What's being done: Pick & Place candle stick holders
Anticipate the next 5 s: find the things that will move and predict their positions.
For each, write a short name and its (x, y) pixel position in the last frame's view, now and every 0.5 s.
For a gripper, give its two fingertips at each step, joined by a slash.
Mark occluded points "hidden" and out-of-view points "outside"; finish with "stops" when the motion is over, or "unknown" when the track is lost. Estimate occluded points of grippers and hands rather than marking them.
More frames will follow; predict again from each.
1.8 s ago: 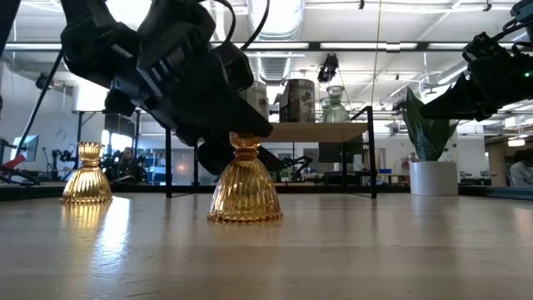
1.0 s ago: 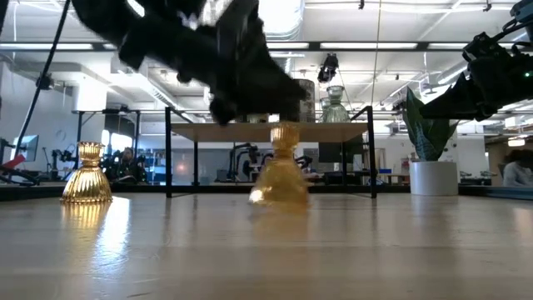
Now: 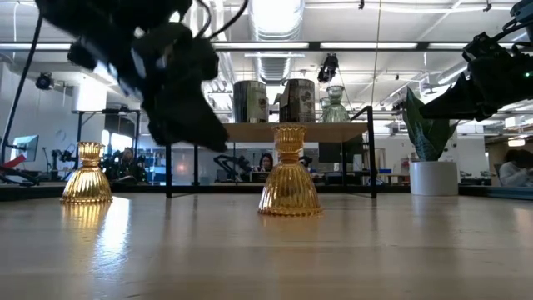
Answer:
amber glass candlestick holder: (290, 171) (290, 171) (292, 171) (299, 170) (291, 147) (254, 62) (221, 40) (218, 77) (215, 103) (215, 112) (216, 115)
robot's left gripper: (224, 145)/(225, 135) (236, 166)/(233, 146) (284, 170)/(283, 153) (308, 161)/(311, 150) (306, 145)/(308, 138) (256, 39)/(258, 27) (220, 34)/(225, 29) (219, 74)/(226, 72) (218, 94)/(224, 94) (216, 107)/(222, 106) (216, 112)/(222, 111)

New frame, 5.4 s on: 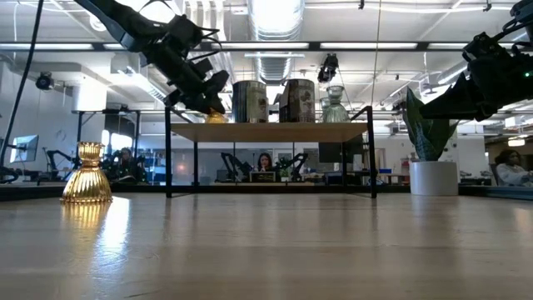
robot's left gripper: (216, 113)/(222, 112) (215, 115)/(221, 113) (210, 120)/(223, 117) (208, 119)/(225, 114) (198, 106)/(215, 100) (173, 71)/(176, 43) (38, 78)/(46, 52) (23, 101)/(25, 74) (15, 107)/(8, 84) (11, 114)/outside (45, 122)/(40, 102)

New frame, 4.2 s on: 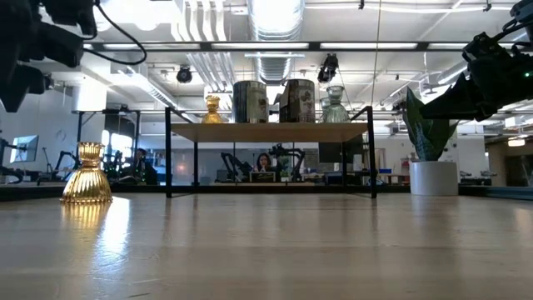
amber glass candlestick holder: (87, 172) (87, 172) (87, 172) (87, 172) (87, 172) (88, 172) (89, 171) (73, 171) (45, 173) stops
robot's left gripper: (13, 111)/(4, 87) (23, 114)/(13, 93) (43, 136)/(41, 118) (60, 159)/(66, 152) (73, 173)/(86, 169) (89, 177)/(106, 172) (93, 176)/(105, 172) (100, 175)/(109, 172) (119, 162)/(124, 159) (71, 113)/(75, 104) (45, 121)/(50, 116)

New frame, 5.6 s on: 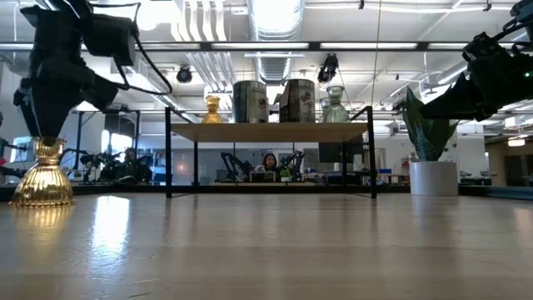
amber glass candlestick holder: (44, 173) (50, 173) (87, 115) (151, 64) (195, 69) (205, 93) (206, 105) (204, 106) stops
robot's left gripper: (44, 148)/(51, 142) (54, 152)/(56, 150) (85, 110)/(86, 108) (140, 35)/(141, 32) (197, 62)/(198, 60) (201, 93)/(202, 92) (199, 98)/(200, 98) (197, 99)/(198, 98) (192, 100)/(194, 99) (193, 101)/(194, 99) (198, 100)/(200, 99)

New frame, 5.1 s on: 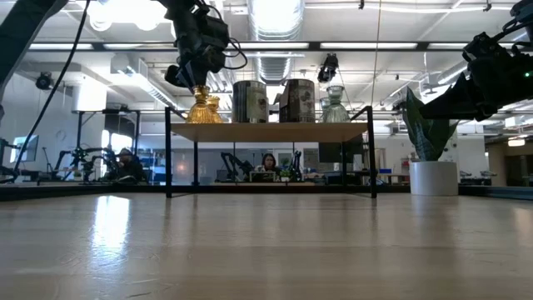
robot's left gripper: (198, 100)/(200, 99) (201, 101)/(205, 97) (198, 99)/(204, 93) (198, 88)/(204, 81) outside outside outside (166, 20)/(165, 18) (130, 52)/(128, 51) (132, 79)/(130, 79) (130, 77)/(128, 77)

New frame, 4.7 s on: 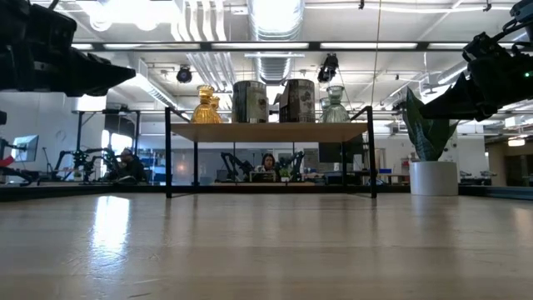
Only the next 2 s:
robot's right gripper: (418, 112)/(421, 116) (418, 112)/(421, 116) (417, 108)/(420, 114) (424, 73)/(412, 88) (421, 86)/(409, 97)

